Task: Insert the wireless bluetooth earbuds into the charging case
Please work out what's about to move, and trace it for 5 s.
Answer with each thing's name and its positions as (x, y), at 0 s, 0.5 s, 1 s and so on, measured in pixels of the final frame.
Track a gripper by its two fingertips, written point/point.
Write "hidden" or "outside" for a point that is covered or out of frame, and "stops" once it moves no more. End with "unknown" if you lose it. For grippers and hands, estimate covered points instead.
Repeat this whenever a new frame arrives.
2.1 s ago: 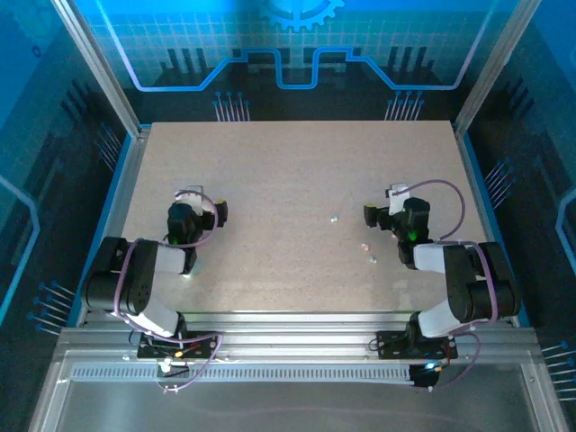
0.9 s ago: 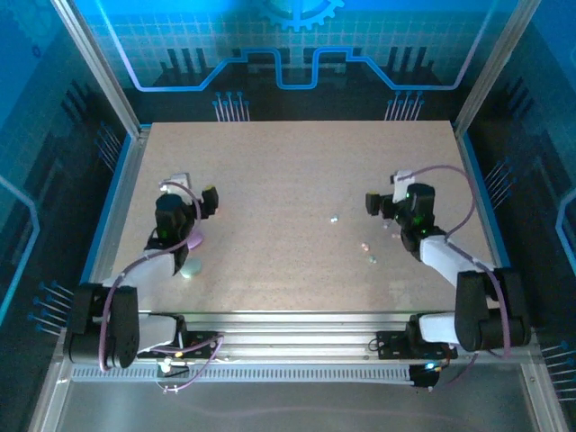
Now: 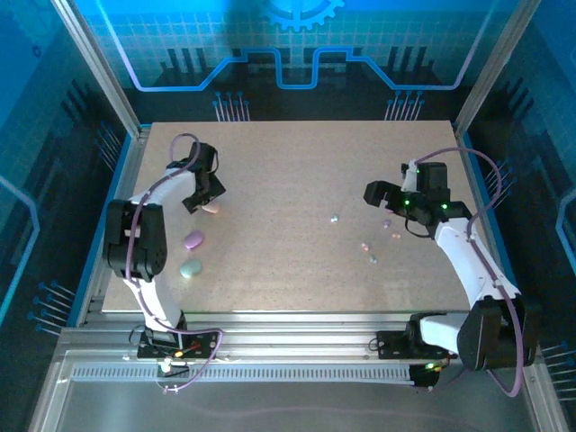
pink charging case: (211, 206) (211, 206) (212, 206) (236, 217) (292, 243) (294, 244) (294, 243) (294, 243) (293, 241) (298, 233) (302, 224)
robot's left gripper: (195, 205)/(213, 193) (197, 213)/(214, 200) (204, 211)/(216, 201) (229, 213)/(239, 207) (284, 241)/(297, 237) (281, 239)/(302, 231) (225, 222)/(249, 208) (221, 212)/(246, 203) (223, 204)/(249, 198) (247, 202)/(270, 209) (277, 213)/(286, 237)
robot's right gripper: (369, 193)/(395, 202) (369, 197)/(396, 208) (369, 199)/(396, 210) (367, 201)/(394, 212) (362, 211)/(389, 220) (347, 221)/(373, 225) (299, 255)/(317, 239) (292, 255)/(304, 236) (290, 249)/(296, 239) (295, 234)/(299, 223) (304, 232)/(304, 218)

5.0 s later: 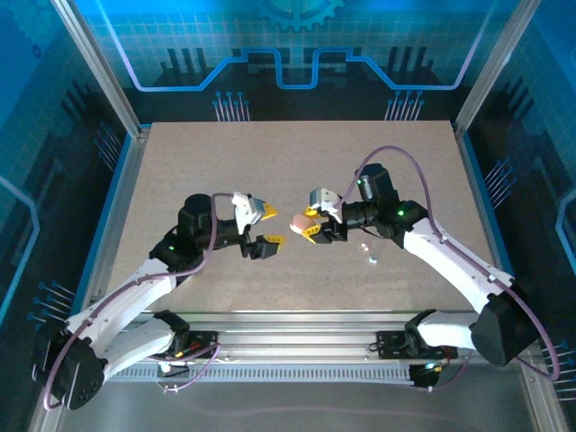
robot's left gripper: (276, 213)/(285, 237) (293, 213)/(299, 239) (297, 218)/(300, 232) (297, 219)/(300, 234) (296, 220)/(299, 231) (296, 218)/(299, 230) (295, 213)/(300, 235) (297, 216)/(301, 236) (299, 216)/(302, 235) stops
robot's right gripper: (304, 232)/(304, 218) (303, 233)/(303, 219) (303, 234)/(303, 220) (303, 234)/(303, 220) (306, 234)/(306, 212) (306, 234)/(307, 217) (307, 232)/(308, 219) (307, 232)/(307, 221) (307, 231)/(307, 219) (308, 233)/(308, 218) (311, 226)/(314, 208)

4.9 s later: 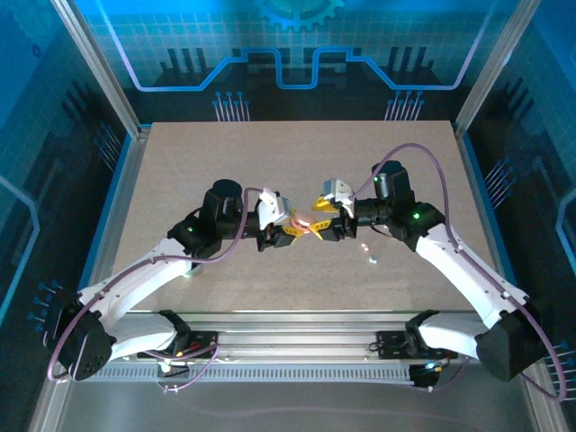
pink charging case: (302, 221) (304, 218) (305, 213) (305, 207) (302, 204) stops
pink earbud: hidden (396, 236) (396, 236) (396, 236) (396, 236) (396, 236) (396, 236) (395, 240) (393, 245) stops
robot's left gripper: (299, 219)/(302, 231) (301, 218)/(303, 231) (300, 215)/(304, 228) (299, 207)/(304, 219) stops
robot's right gripper: (311, 226)/(313, 209) (311, 210)/(317, 193) (315, 212)/(322, 191) (371, 186)/(387, 187) (376, 234)/(387, 238) (386, 224)/(400, 229) (386, 225)/(400, 231) (383, 231)/(396, 236) (384, 237)/(397, 244) (385, 231)/(399, 238) (383, 238)/(395, 245)

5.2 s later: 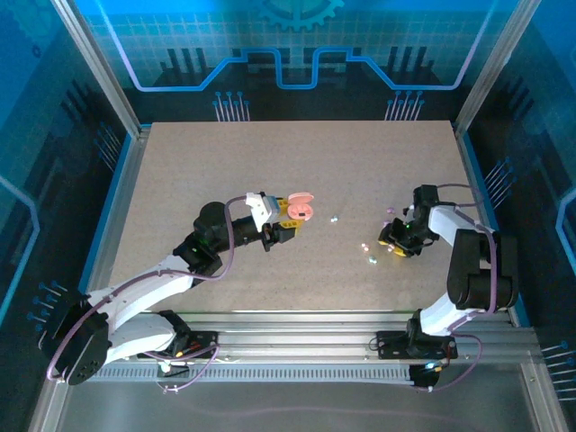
pink earbud: (391, 247) (388, 247) (388, 247) (388, 247) (385, 246) (379, 246) (376, 247) (376, 247) (377, 247) (376, 244) (373, 236)
robot's right gripper: (382, 242)/(394, 250) (378, 243)/(390, 250) (381, 238)/(394, 244) (379, 237)/(391, 244) (378, 238)/(389, 244) (372, 238)/(382, 243) (373, 233)/(383, 236) (372, 243)/(381, 244) (373, 243)/(380, 244) (373, 244)/(380, 245) (369, 233)/(374, 234)

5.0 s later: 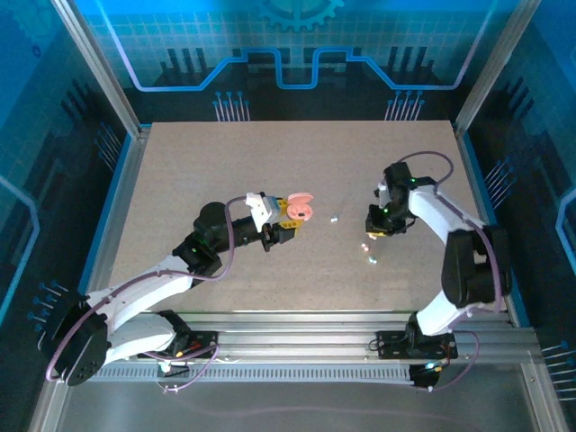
pink earbud: (373, 236) (335, 209) (322, 206) (317, 203) (314, 204) (313, 204) (312, 205) (313, 206) (313, 207) (310, 205) (306, 204)
robot's right gripper: (369, 232)/(373, 233) (334, 202)/(335, 204) (321, 199)/(322, 202) (316, 196)/(317, 199) (313, 197)/(314, 199) (312, 198)/(313, 199) (313, 200)/(316, 201) (314, 200)/(319, 202) (317, 200)/(323, 201) (362, 206)/(371, 209) (364, 238)/(375, 243)

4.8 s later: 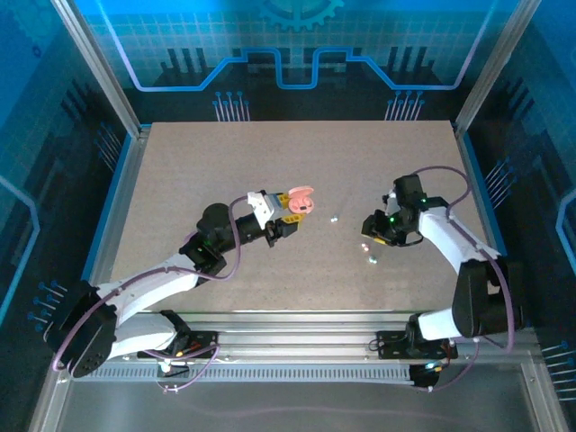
pink earbud: (365, 247) (365, 247) (361, 246) (351, 245) (349, 245) (349, 246) (345, 247) (341, 249) (341, 250) (338, 251) (333, 252)
robot's right gripper: (364, 233)/(374, 238) (363, 244)/(373, 248) (357, 244)/(365, 247) (344, 239)/(353, 243) (340, 227)/(349, 229) (344, 240)/(354, 242) (340, 247)/(349, 249) (342, 243)/(352, 245) (338, 242)/(348, 244) (335, 246)/(344, 248) (329, 248)/(337, 250)

